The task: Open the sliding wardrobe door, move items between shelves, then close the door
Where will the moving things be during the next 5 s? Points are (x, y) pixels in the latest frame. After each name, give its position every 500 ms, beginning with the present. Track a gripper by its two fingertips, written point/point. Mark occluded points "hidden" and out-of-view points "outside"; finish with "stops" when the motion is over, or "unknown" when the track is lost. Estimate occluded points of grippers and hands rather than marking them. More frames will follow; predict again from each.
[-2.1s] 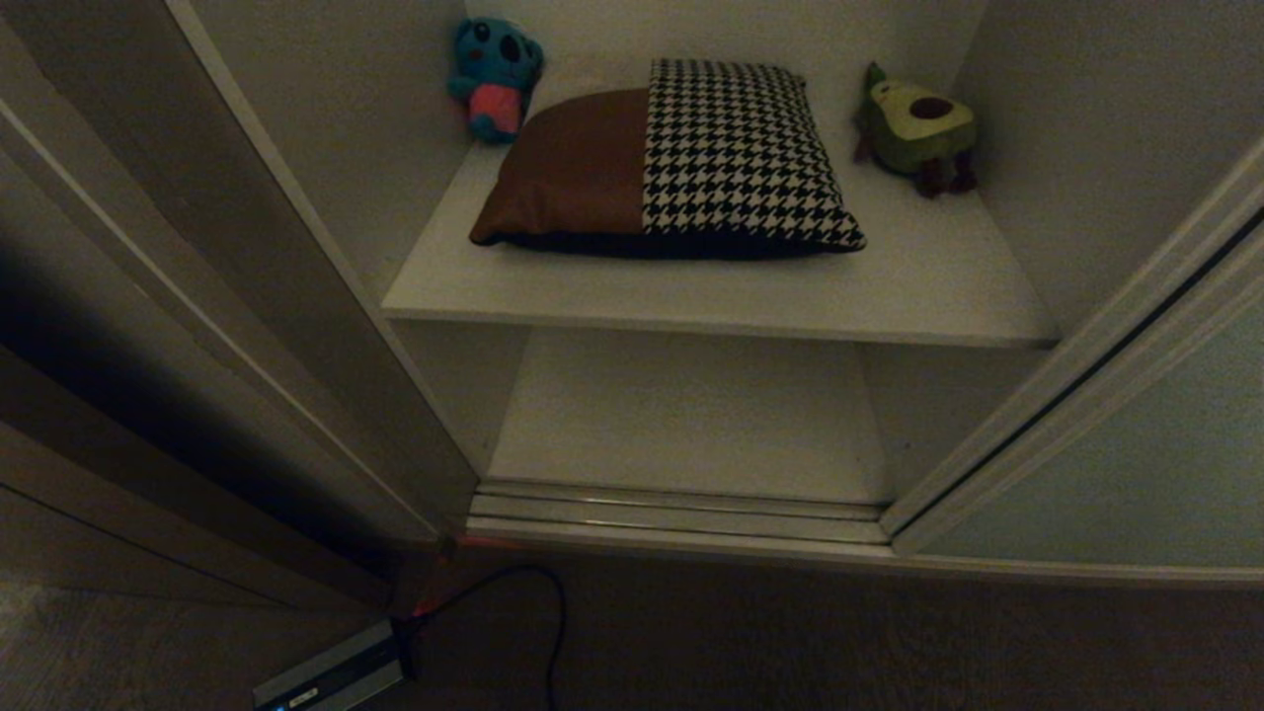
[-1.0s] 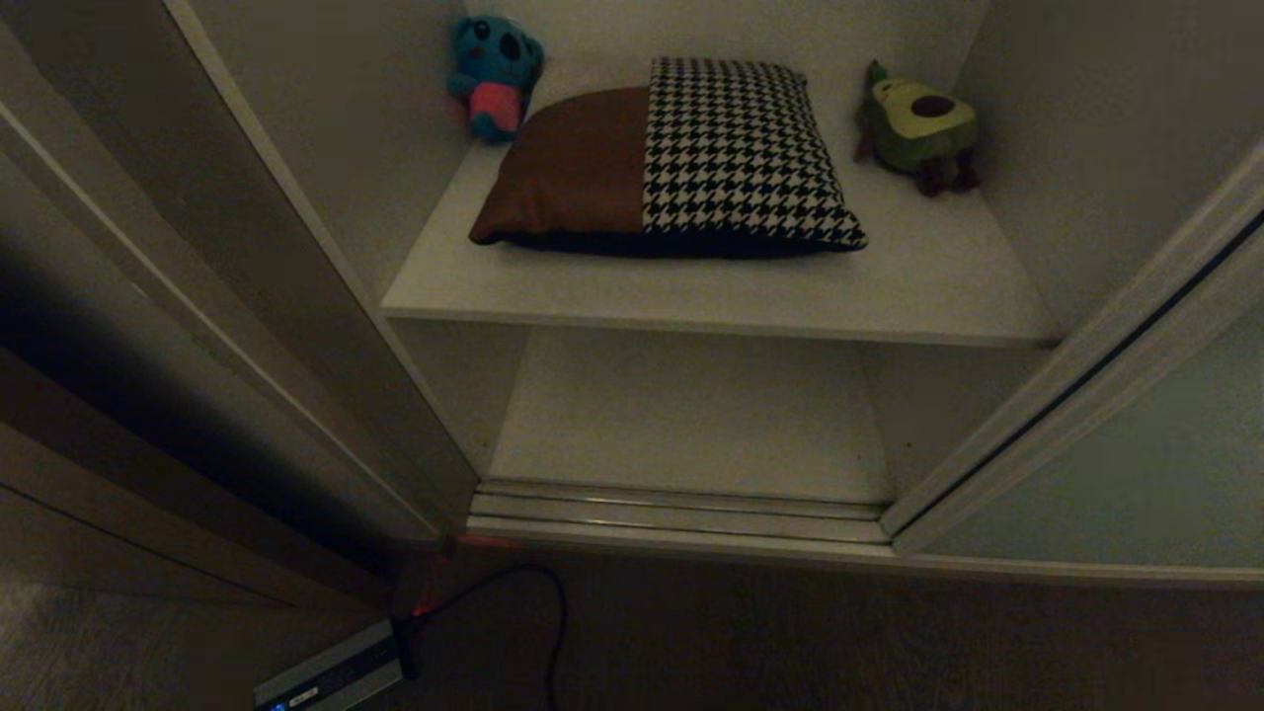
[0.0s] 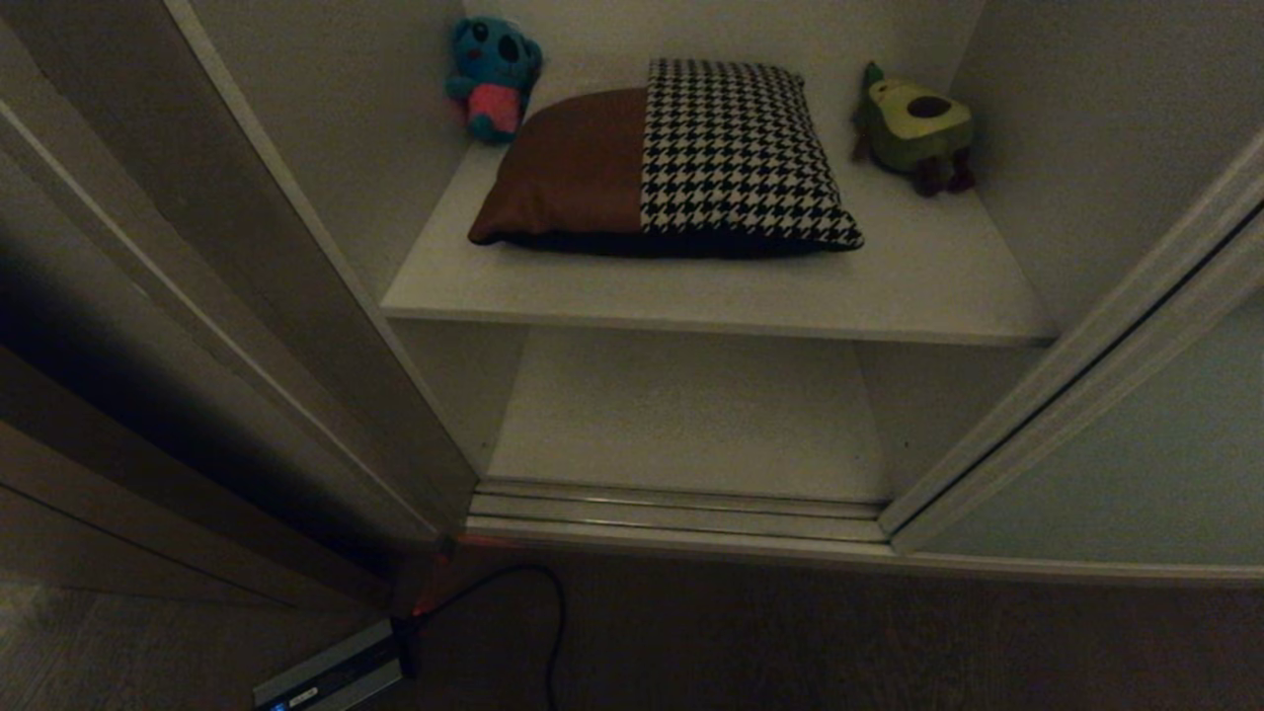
frosted sliding wardrobe door: (1142, 450) (1138, 445) (1133, 430) (1125, 413) (1121, 403) (1121, 402) (1122, 403) (1122, 403) (1120, 399) (1106, 373) (1063, 311)
robot's right gripper: outside outside outside (1248, 175)/(1249, 176) outside outside outside outside outside (1262, 57)/(1262, 58) (1086, 45)/(1087, 46)

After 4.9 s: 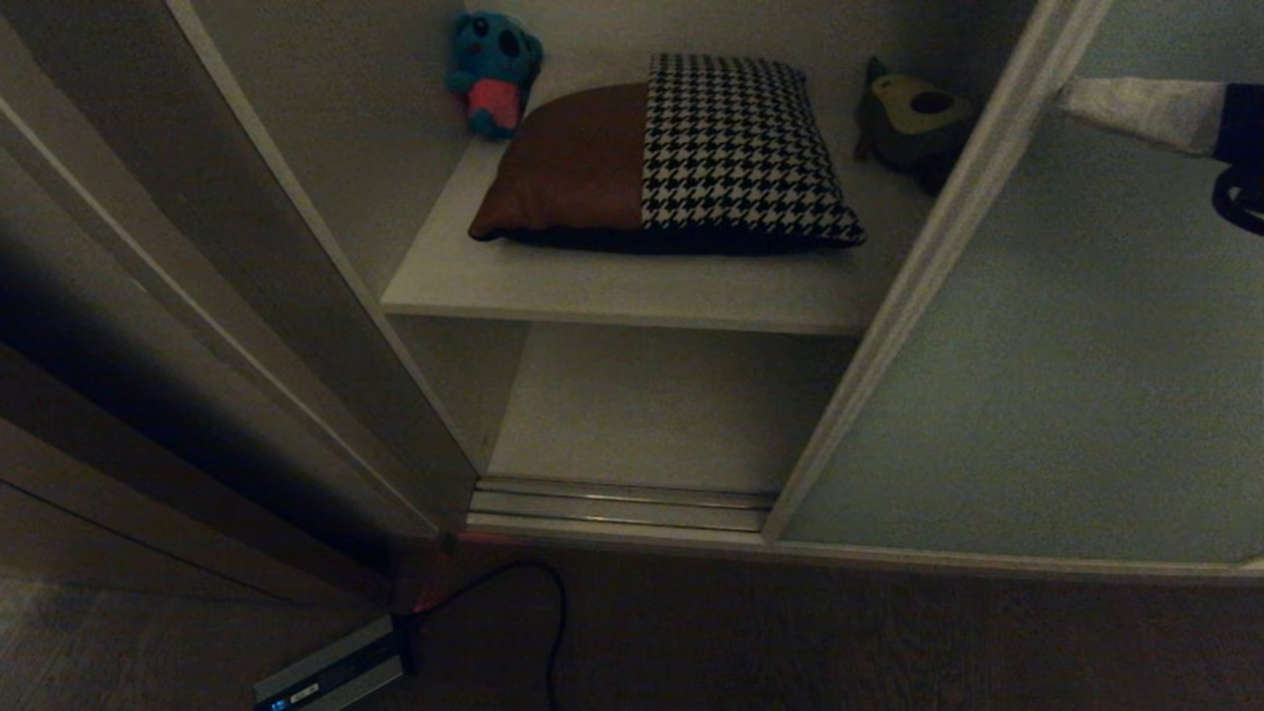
frosted sliding wardrobe door: (1074, 316) (990, 286) (914, 270) (842, 257) (773, 245) (726, 237) stops
robot's right gripper: (1104, 47)/(1105, 48) (1196, 81)/(1197, 81) outside outside outside outside outside outside outside outside outside

